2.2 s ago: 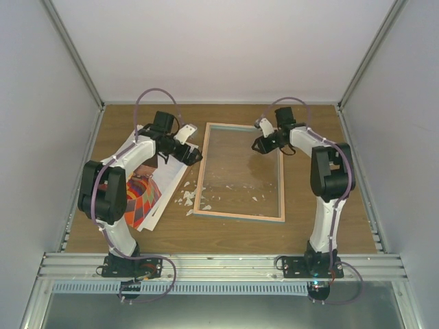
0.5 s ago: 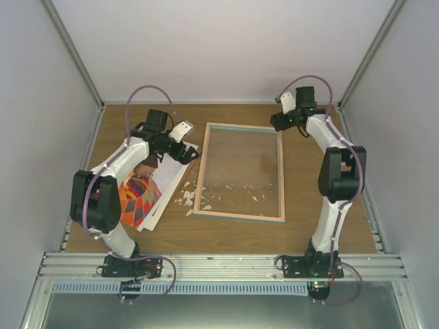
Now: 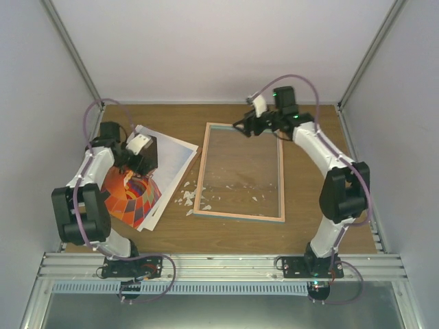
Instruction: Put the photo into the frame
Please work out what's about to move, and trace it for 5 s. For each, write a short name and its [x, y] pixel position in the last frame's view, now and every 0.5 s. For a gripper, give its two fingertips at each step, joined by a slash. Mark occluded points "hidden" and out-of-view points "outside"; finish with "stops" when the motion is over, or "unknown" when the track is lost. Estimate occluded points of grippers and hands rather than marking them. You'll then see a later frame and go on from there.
hot-air balloon photo: [139, 175] [139, 175] [139, 175] [139, 175] [141, 171] [143, 168] stops
white paper mat border: [142, 174] [142, 174] [142, 174] [142, 174] [143, 170] [145, 166] stops
brown backing board: [143, 175] [143, 175] [143, 175] [143, 175] [144, 172] [146, 168] [147, 166] stops
robot's left gripper: [138, 155]/[155, 167] [129, 184]/[144, 200] [131, 192]/[139, 215] [140, 204]/[143, 229] [144, 204]/[146, 228] [162, 187]/[169, 209] [160, 173]/[172, 193] [147, 163]/[164, 177] [155, 165]/[171, 179] [169, 166]/[184, 182] [172, 167]/[187, 182]
robot's right gripper: [234, 125]/[245, 116] [193, 176]/[197, 163] [187, 189]/[190, 176] [186, 191]/[189, 181] [188, 195]/[191, 186] [197, 194]/[201, 185] [196, 182]/[201, 173] [183, 186]/[188, 177] [194, 188]/[199, 180] [223, 158]/[230, 151] [276, 145]/[282, 142]

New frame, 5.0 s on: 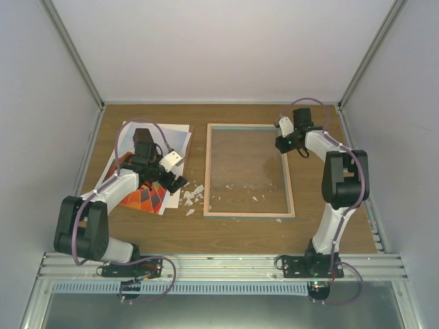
robot's left gripper: [172, 167]/[187, 182] [170, 166]/[185, 181] [167, 166]/[181, 183] [148, 167]/[165, 183] [153, 174]/[170, 188] [153, 175]/[171, 189] [156, 172]/[173, 187] [160, 169]/[176, 185] [167, 165]/[182, 181] [157, 162]/[174, 177] [140, 165]/[159, 176]
robot's right gripper: [276, 145]/[282, 143] [276, 152]/[280, 149] [266, 146]/[275, 141] [205, 150]/[213, 146] [183, 165]/[195, 170] [181, 165]/[192, 173] [183, 165]/[190, 170] [181, 167]/[187, 172] [180, 166]/[186, 172] [183, 169]/[184, 170] [185, 168]/[185, 168]

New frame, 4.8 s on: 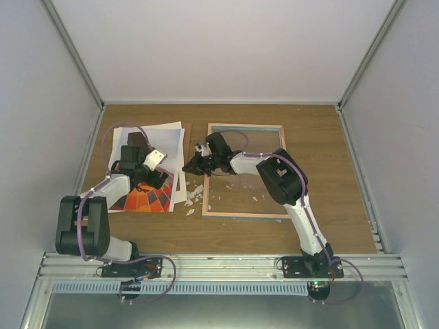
hot-air balloon photo: [143, 169] [147, 161] [151, 147] [151, 151] stops
white paper mat border: [148, 164] [153, 157] [166, 136] [205, 131] [231, 159] [244, 161] [249, 159] [252, 161] [252, 164] [273, 140] [274, 135]
robot's left gripper: [149, 162]/[167, 175] [133, 167]/[153, 176] [122, 164]/[143, 171] [122, 163]/[144, 170] [123, 157]/[145, 164] [125, 157]/[146, 164] [126, 157]/[147, 164] [128, 156]/[149, 164] [128, 156]/[149, 164] [128, 154]/[150, 162] [134, 148]/[155, 157]
robot's right gripper: [183, 170]/[184, 170] [185, 156]/[185, 156] [195, 130]/[195, 130] [229, 138]/[230, 138] [266, 167]/[266, 167] [282, 171]/[282, 171] [285, 165]/[285, 165] [288, 165]/[289, 165] [287, 169]/[287, 169] [305, 144]/[305, 143] [343, 121]/[344, 121]

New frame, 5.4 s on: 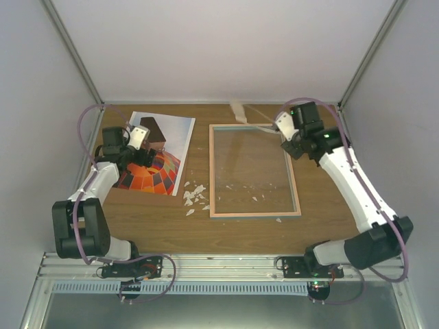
white paper mat border: [273, 132] [256, 149] [254, 154] [254, 154] [254, 154] [254, 153] [254, 154] [255, 156] stops
robot's left gripper: [135, 143]/[156, 152] [144, 143]/[164, 153] [183, 147]/[197, 155] [194, 161]/[205, 158] [199, 162]/[208, 157] [205, 155]/[210, 151] [208, 149]/[208, 149] [210, 143]/[210, 143] [215, 139]/[215, 139] [219, 132]/[219, 132] [222, 132]/[222, 132]
robot's right gripper: [293, 139]/[293, 139] [245, 162]/[257, 144] [302, 140]/[316, 139] [302, 134]/[317, 134] [298, 141]/[311, 141] [296, 142]/[306, 143] [293, 152]/[302, 153] [292, 166]/[300, 165] [291, 180]/[299, 180] [293, 176]/[300, 174] [290, 183]/[297, 182]

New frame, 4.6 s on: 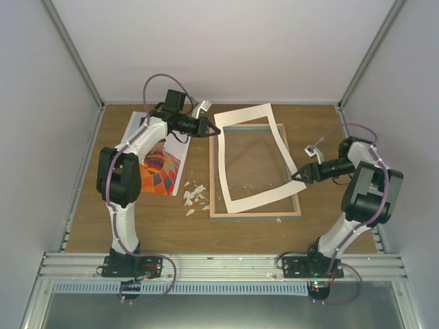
white paper mat border: [254, 156] [252, 158] [253, 159] [253, 159] [253, 159] [253, 160] [254, 166] [255, 171] [255, 176] stops
wooden picture frame: [251, 171] [251, 171] [251, 171] [251, 171] [251, 171] [251, 171] [252, 174] [252, 176] stops
robot's left gripper: [220, 133]/[220, 133] [222, 135]/[222, 135] [220, 132]/[220, 132] [221, 134]/[221, 134] [220, 130]/[220, 130] [221, 131]/[221, 131] [219, 136]/[219, 136] [224, 143]/[224, 143] [221, 147]/[221, 147] [211, 146]/[222, 152] [192, 148]/[202, 153]
robot's right gripper: [292, 178]/[299, 176] [289, 183]/[295, 182] [285, 186]/[290, 184] [288, 184]/[290, 183] [284, 187]/[286, 186] [282, 192]/[287, 190] [285, 194]/[296, 188] [288, 201]/[296, 195] [292, 194]/[303, 185] [294, 186]/[306, 178] [309, 180]/[317, 176]

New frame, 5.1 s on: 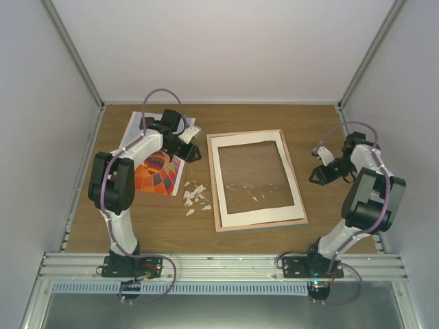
white paper mat border: [254, 178] [254, 178] [247, 176] [246, 175] stops
wooden picture frame: [252, 180] [252, 180] [246, 177] stops
robot's left gripper: [193, 153]/[201, 157] [198, 164]/[203, 166] [202, 153]/[207, 156] [204, 148]/[211, 162] [234, 202]/[231, 222] [244, 204]/[241, 217] [244, 207]/[241, 217] [238, 206]/[237, 214] [240, 185]/[239, 201] [231, 194]/[232, 206] [241, 204]/[241, 212]
robot's right gripper: [310, 180]/[318, 176] [302, 189]/[308, 186] [290, 185]/[295, 182] [290, 178]/[297, 174] [291, 173]/[300, 169] [292, 172]/[301, 169] [292, 172]/[301, 168] [292, 171]/[301, 168] [290, 167]/[298, 163] [272, 164]/[279, 159] [285, 158]/[293, 154]

